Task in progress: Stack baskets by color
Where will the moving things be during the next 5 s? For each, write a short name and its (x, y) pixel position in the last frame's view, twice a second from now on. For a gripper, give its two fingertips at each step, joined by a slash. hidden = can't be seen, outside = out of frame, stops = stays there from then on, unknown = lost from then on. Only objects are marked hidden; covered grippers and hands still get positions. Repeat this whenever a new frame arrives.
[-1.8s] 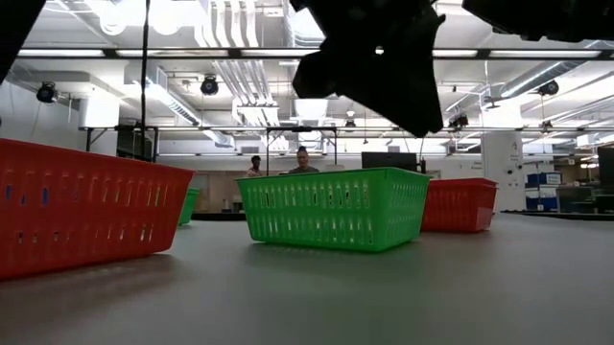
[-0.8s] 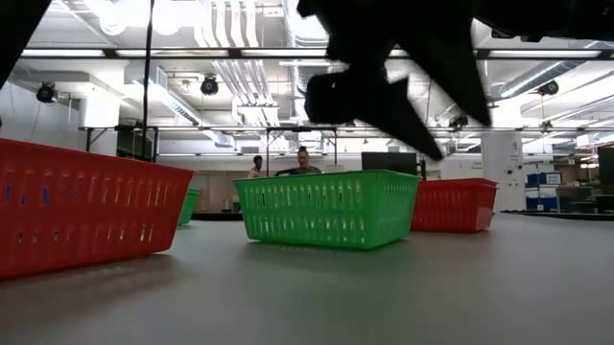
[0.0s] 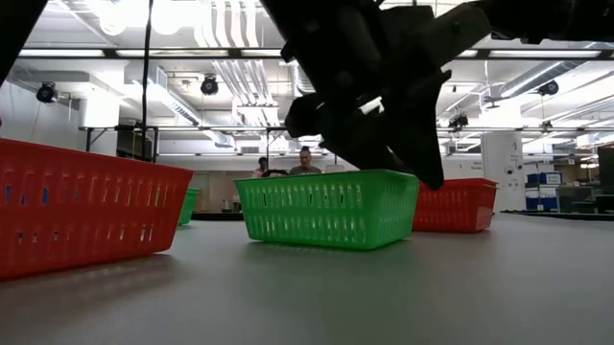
green plastic basket: (328, 209) (352, 197) (375, 185) (278, 132) (203, 124) (165, 142) (152, 148) (148, 154) stops
robot's left gripper: (399, 185)/(432, 183) (408, 188)/(419, 187) (404, 149)/(405, 149) (266, 112)/(266, 112) (196, 111)/(196, 111) (158, 132)/(158, 132) (152, 124)/(152, 124) (153, 137)/(153, 137) (151, 142)/(150, 146) (157, 125)/(157, 127) (196, 100)/(206, 97)

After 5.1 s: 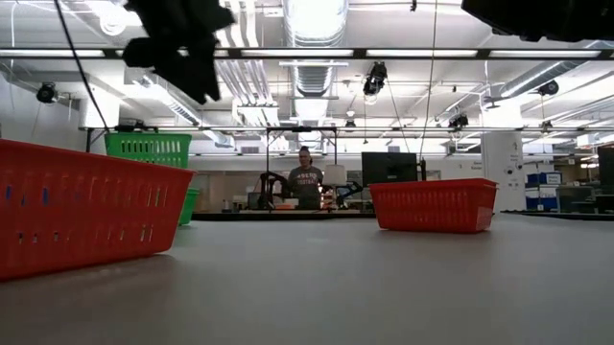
green plastic basket: (148, 159) (145, 159) (141, 159) (143, 162) (144, 170) (138, 187) (134, 201) stops
green plastic basket: (147, 206) (147, 206) (147, 206) (147, 206) (144, 206) (138, 206) stops
blue plastic basket: (19, 203) (19, 203) (19, 203) (19, 203) (19, 203) (19, 203) (19, 203) (19, 203) (19, 203) (19, 203) (27, 193)
robot's left gripper: (206, 104)/(217, 101) (182, 132)/(195, 136) (175, 148)/(190, 153) (178, 159)/(179, 159) (179, 154)/(179, 154) (166, 167)/(169, 169) (164, 165)/(179, 172) (142, 169)/(158, 174) (51, 163)/(69, 175) (16, 197)/(34, 211) (26, 205)/(27, 205)
robot's right gripper: (463, 3)/(463, 3) (463, 8)/(463, 8) (463, 12)/(462, 12) (461, 15)/(461, 15) stops

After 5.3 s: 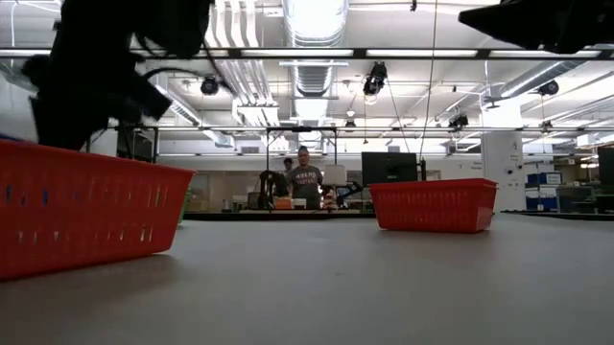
blue plastic basket: (38, 178) (269, 79) (345, 21) (347, 13) (349, 5) (353, 0) (361, 11) (361, 41) (374, 92) (413, 140) (392, 138)
robot's left gripper: (50, 175)/(50, 175) (262, 73)/(262, 73) outside outside outside outside outside (320, 45)/(301, 45) (293, 42)/(285, 43) (290, 48)/(287, 44) (294, 49)/(288, 42)
robot's right gripper: (460, 17)/(460, 17) outside outside outside outside outside outside outside (394, 93)/(394, 93) (413, 131)/(413, 130) (398, 134)/(398, 134)

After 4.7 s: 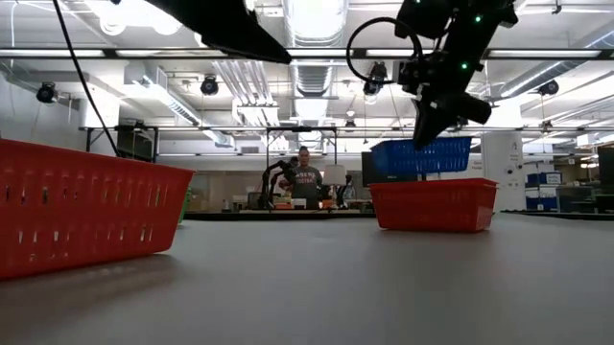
blue plastic basket: (422, 156) (372, 126) (393, 189) (367, 208) (367, 208) (367, 208) (367, 208) (367, 208) (374, 179) (409, 93) (435, 105)
robot's left gripper: (289, 61)/(286, 57) (302, 28)/(297, 20) (304, 26)/(299, 17) (301, 34)/(296, 27) (299, 36)/(293, 28) (295, 44)/(288, 37) (286, 37)/(278, 31) (283, 32)/(274, 28) (283, 30)/(275, 26) (286, 20)/(278, 16) (291, 4)/(285, 1)
robot's right gripper: (414, 146)/(414, 146) (398, 115)/(398, 115) (441, 169)/(441, 169) (421, 190)/(404, 183) (407, 62)/(389, 62) (373, 22)/(366, 46) (387, 105)/(383, 119) (361, 174)/(363, 172) (354, 170)/(354, 170) (417, 70)/(417, 70) (429, 100)/(429, 100)

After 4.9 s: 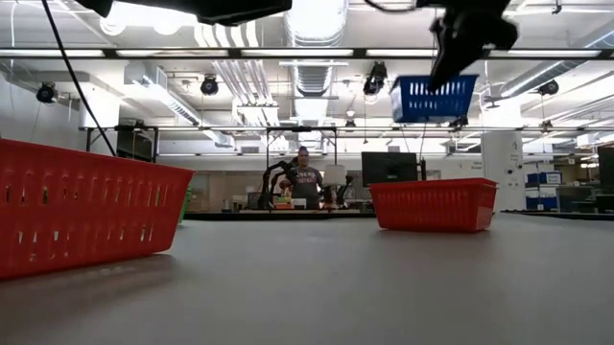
blue plastic basket: (434, 99) (441, 128) (448, 158) (451, 173) (451, 176) hidden hidden hidden hidden hidden hidden
robot's left gripper: (290, 5)/(284, 2) (291, 3)/(285, 1) (290, 11)/(284, 9) (289, 12)/(284, 11) (289, 14)/(283, 12) (289, 14)/(283, 13) (289, 15)/(283, 14) (287, 22)/(282, 21) (298, 40)/(296, 29) (240, 129)/(242, 115) (25, 139)/(29, 130)
robot's right gripper: (429, 90)/(429, 90) (442, 143)/(442, 143) (444, 161)/(444, 161) (441, 163)/(441, 163) (442, 165)/(441, 164) (443, 162)/(443, 160) (442, 163)/(442, 163) (418, 128)/(417, 133) (432, 95)/(429, 98) (427, 77)/(423, 78) (428, 80)/(424, 82)

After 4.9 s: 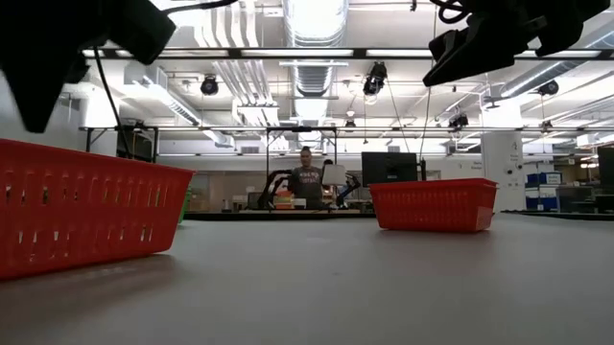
red plastic basket: (72, 209) (75, 209) (85, 206) (153, 186) (258, 177) (282, 202) (281, 209) (281, 209) (289, 203) (326, 170) (356, 145)
robot's left gripper: (36, 131)/(40, 120) (27, 177)/(32, 169) (59, 195)/(59, 194) (237, 120)/(237, 120) (286, 146)/(286, 146) (312, 178)/(312, 178) (314, 149)/(315, 149) (303, 95)/(302, 95) (292, 91)/(290, 91) (292, 90)/(290, 90) (282, 56)/(282, 54)
robot's right gripper: (428, 80)/(424, 81) (429, 82)/(425, 83) (433, 92)/(429, 94) (425, 75)/(420, 77) (426, 54)/(411, 65) (427, 54)/(412, 67) (409, 80)/(394, 88) (381, 147)/(358, 140) (354, 207)/(336, 201) (348, 193)/(348, 193) (404, 129)/(404, 129)

